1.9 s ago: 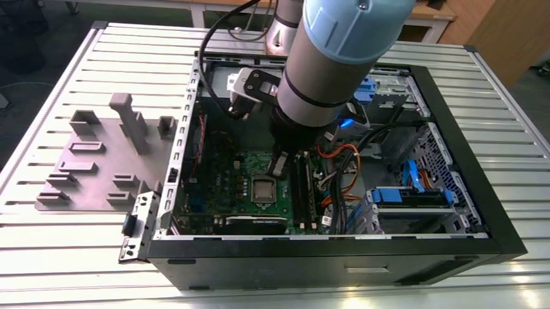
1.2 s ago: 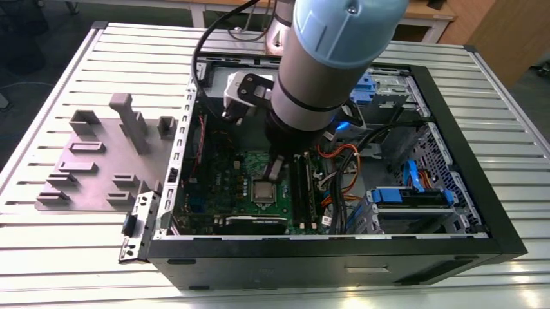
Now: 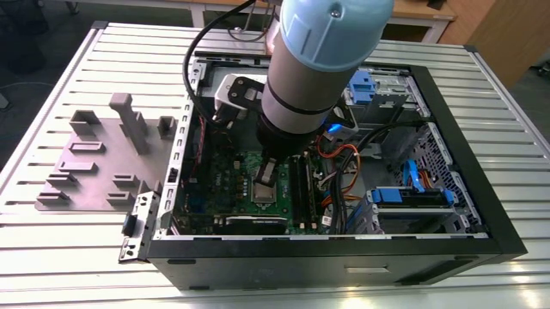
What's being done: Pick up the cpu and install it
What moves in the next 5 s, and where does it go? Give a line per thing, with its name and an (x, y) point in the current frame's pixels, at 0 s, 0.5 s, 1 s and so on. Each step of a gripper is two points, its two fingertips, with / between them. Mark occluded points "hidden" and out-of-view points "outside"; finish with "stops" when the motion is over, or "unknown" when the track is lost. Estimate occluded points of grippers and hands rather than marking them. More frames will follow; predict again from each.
gripper: (271, 172)/(271, 172) (271, 172)/(271, 172) (272, 172)/(272, 172) (277, 172)/(276, 172) (277, 171)/(277, 171) (277, 169)/(277, 170) (277, 169)/(277, 169) (277, 169)/(277, 169) (279, 169)/(278, 169) (282, 168)/(282, 168) (285, 167)/(284, 167)

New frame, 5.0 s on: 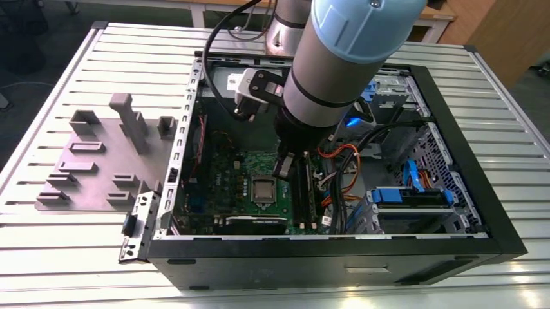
gripper: (285, 167)/(284, 167) (285, 166)/(285, 167) (285, 166)/(285, 167) (286, 163)/(285, 164) (287, 158)/(287, 159) (289, 156)/(289, 156) (291, 154)/(291, 154) (292, 151)/(292, 152) stops

